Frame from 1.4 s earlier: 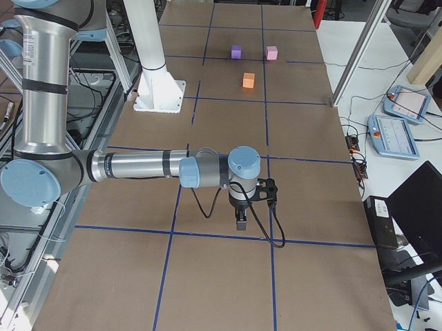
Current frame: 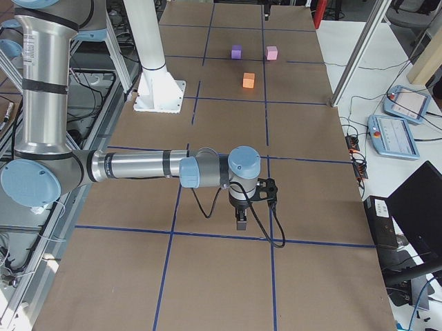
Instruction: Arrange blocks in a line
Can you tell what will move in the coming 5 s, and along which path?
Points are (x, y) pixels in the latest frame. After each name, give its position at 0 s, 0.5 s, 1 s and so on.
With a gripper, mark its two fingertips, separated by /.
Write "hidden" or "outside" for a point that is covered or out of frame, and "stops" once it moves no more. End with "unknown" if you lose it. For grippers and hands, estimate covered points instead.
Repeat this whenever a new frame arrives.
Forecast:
orange block: (249, 81) (249, 81) (249, 81) (249, 81) (249, 81) (249, 71) (250, 58) (251, 50) stops
right gripper: (267, 21)/(267, 17) (262, 52)/(262, 48) (258, 69)/(258, 65) (254, 80)/(254, 74) (249, 84)/(249, 78) (248, 75)/(249, 69) (249, 62)/(249, 56) (250, 54)/(251, 48) (252, 53)/(252, 47) (253, 52)/(253, 47) outside

